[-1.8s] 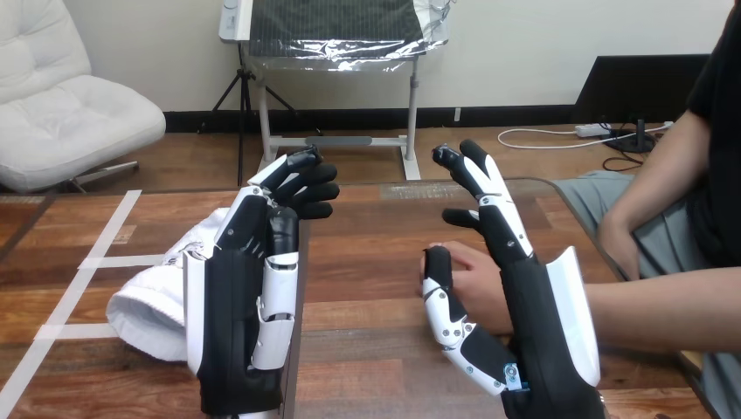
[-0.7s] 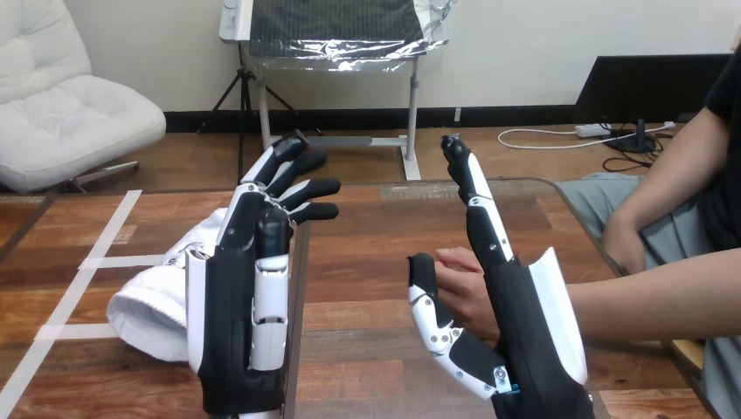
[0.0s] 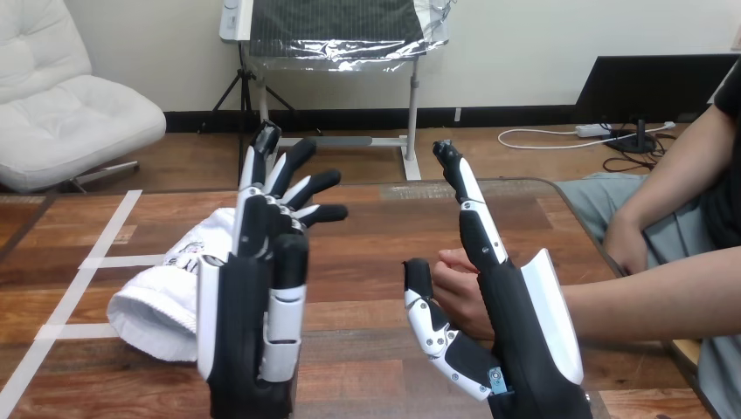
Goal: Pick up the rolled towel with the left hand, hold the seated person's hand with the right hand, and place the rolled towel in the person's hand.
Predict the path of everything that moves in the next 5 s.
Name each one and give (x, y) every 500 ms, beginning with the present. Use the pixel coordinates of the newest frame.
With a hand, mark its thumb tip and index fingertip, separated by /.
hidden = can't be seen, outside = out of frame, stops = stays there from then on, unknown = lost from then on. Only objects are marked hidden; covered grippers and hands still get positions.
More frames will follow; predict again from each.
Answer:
left robot hand: (292, 236)/(271, 125) (354, 245)/(305, 130) (412, 274)/(327, 140) (435, 294)/(364, 141) (386, 286)/(322, 145) (322, 271)/(260, 149) (274, 261)/(213, 155) (251, 256)/(190, 165) (253, 247)/(187, 165) (262, 238)/(189, 163) (272, 260)/(195, 198)
right robot hand: (415, 260)/(438, 145) (413, 263)/(434, 149) (415, 276)/(433, 160) (422, 293)/(438, 190) (421, 294)/(435, 194) (418, 291)/(430, 191) (416, 286)/(428, 184) (418, 277)/(429, 171) (417, 270)/(430, 162) (417, 264)/(430, 154) (417, 264)/(429, 154)

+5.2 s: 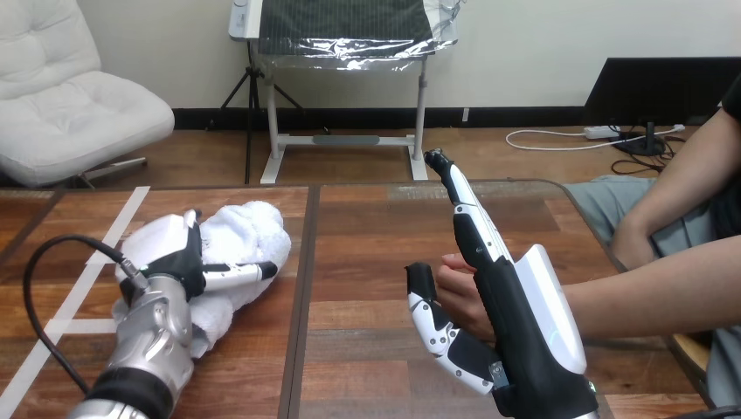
rolled white towel: (199, 280) (207, 278) (212, 276) (213, 275) (214, 274) (215, 274) (219, 275) (230, 278) (265, 277) (292, 281) (315, 294)
left robot hand: (276, 269)/(197, 212) (282, 269)/(204, 218) (285, 273)/(209, 225) (281, 281)/(213, 230) (265, 292)/(217, 231) (256, 294)/(223, 226) (260, 294)/(227, 224) (271, 296)/(235, 228) (301, 287)/(247, 230) (326, 285)/(258, 241) (349, 299)/(272, 263)
right robot hand: (417, 264)/(428, 154) (416, 265)/(427, 155) (416, 265)/(426, 155) (416, 265)/(425, 155) (416, 265)/(425, 155) (418, 265)/(424, 157) (425, 263)/(427, 159) (428, 262)/(430, 160) (428, 262)/(426, 162) (432, 263)/(428, 165) (441, 262)/(439, 166)

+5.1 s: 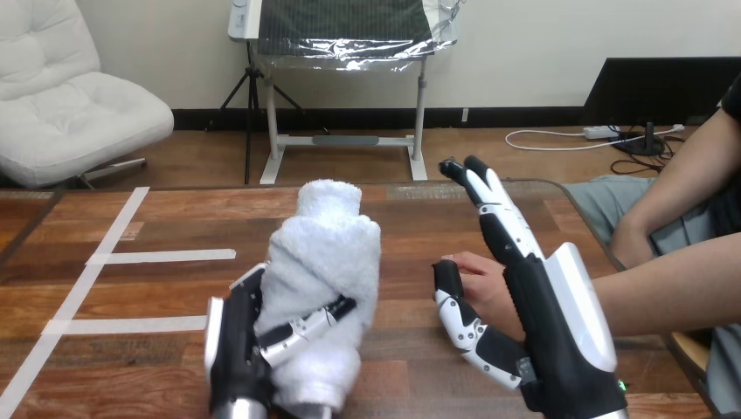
rolled white towel: (320, 296) (319, 297) (317, 297) (324, 288) (336, 281) (338, 279) (338, 278) (337, 277) (335, 274) stops
left robot hand: (353, 302)/(274, 267) (355, 305)/(271, 268) (356, 307)/(267, 269) (365, 302)/(268, 255) (378, 304)/(279, 244) (381, 303)/(279, 241) (381, 302)/(279, 240) (380, 301)/(277, 238) (378, 299)/(274, 236) stops
right robot hand: (443, 262)/(441, 166) (478, 306)/(472, 204) (513, 351)/(503, 243) (563, 339)/(549, 234) (595, 312)/(575, 210) (608, 308)/(584, 206) (608, 334)/(578, 237) (601, 351)/(560, 256) (594, 352)/(556, 262) (589, 353)/(553, 269) (588, 355)/(550, 277)

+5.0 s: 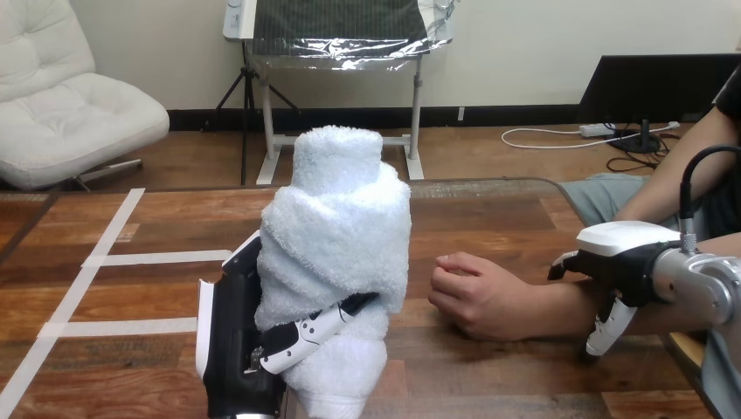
left robot hand: (377, 295)/(272, 233) (377, 295)/(272, 232) (377, 294)/(271, 231) (374, 292)/(266, 229) (371, 289)/(262, 227) stops
right robot hand: (588, 355)/(550, 277) (587, 354)/(554, 283) (586, 353)/(556, 285) (584, 353)/(559, 286) (582, 354)/(562, 288) (580, 354)/(565, 289) (581, 353)/(564, 288) (581, 351)/(563, 287) (577, 350)/(562, 286) (577, 352)/(564, 284) (577, 351)/(567, 281)

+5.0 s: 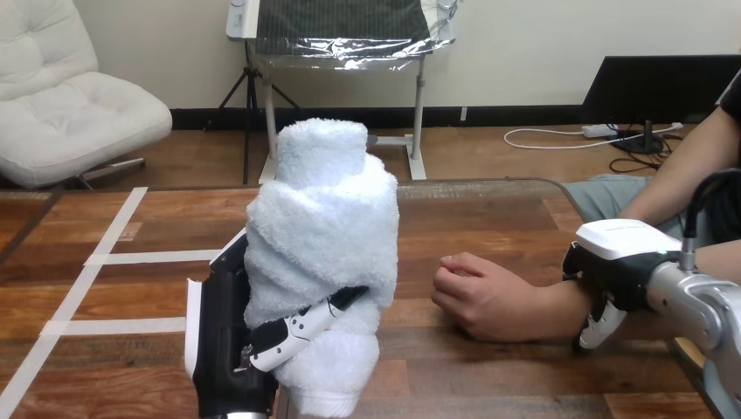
rolled white towel: (322, 266) (321, 267) (321, 269) (325, 283) (326, 295) (336, 290) (363, 286) (390, 283) (402, 282) (405, 283) (413, 283)
left robot hand: (368, 289)/(259, 229) (364, 286)/(265, 233) (360, 282)/(271, 236) (359, 291)/(285, 245) (355, 301)/(290, 256) (365, 295)/(304, 249) (393, 295)/(333, 244) (420, 294)/(363, 238) (436, 294)/(377, 236) (444, 293)/(379, 237) (451, 292)/(385, 235)
right robot hand: (577, 351)/(567, 281) (580, 350)/(572, 277) (584, 350)/(577, 272) (579, 337)/(576, 256) (574, 327)/(573, 244) (573, 321)/(576, 235) (573, 319)/(578, 232) (573, 316)/(579, 229) (573, 314)/(580, 227) stops
person's left hand: (442, 259)/(435, 280) (441, 257)/(431, 278) (440, 255)/(426, 275) (441, 220)/(411, 261) (437, 201)/(406, 237) (439, 193)/(396, 219) (446, 192)/(392, 207) (452, 190)/(387, 196) (456, 192)/(392, 191) (458, 195)/(404, 191) (462, 195)/(414, 189)

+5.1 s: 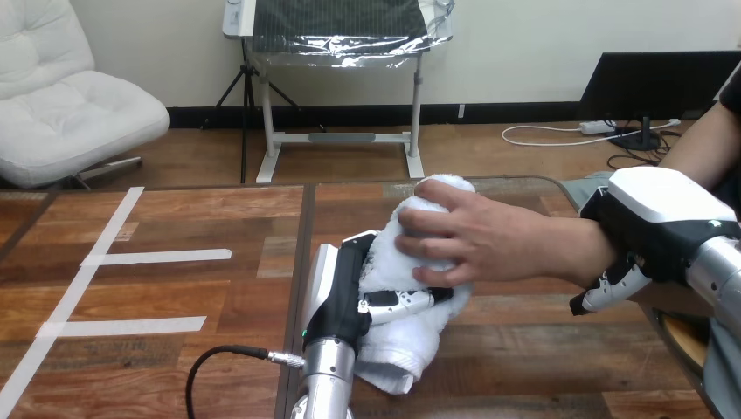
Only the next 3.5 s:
rolled white towel: (415, 282) (415, 282) (416, 281) (425, 283) (432, 284) (435, 282) (438, 280) (438, 277)
left robot hand: (453, 292)/(387, 235) (454, 291)/(388, 234) (455, 289)/(389, 234) (466, 295)/(399, 233) (477, 298)/(408, 230) (486, 289)/(414, 217) (487, 285)/(418, 211) (481, 282)/(418, 203)
right robot hand: (572, 309)/(581, 221) (574, 308)/(579, 218) (575, 307)/(577, 215) (567, 309)/(550, 210) (561, 310)/(529, 203) (563, 309)/(529, 197) (555, 308)/(522, 193) (542, 300)/(513, 186)
person's left hand: (463, 194)/(416, 189) (463, 194)/(415, 189) (463, 193)/(415, 189) (471, 194)/(424, 189) (478, 194)/(432, 188) (481, 191)/(434, 185) (485, 187)/(439, 181) (486, 183)/(439, 177)

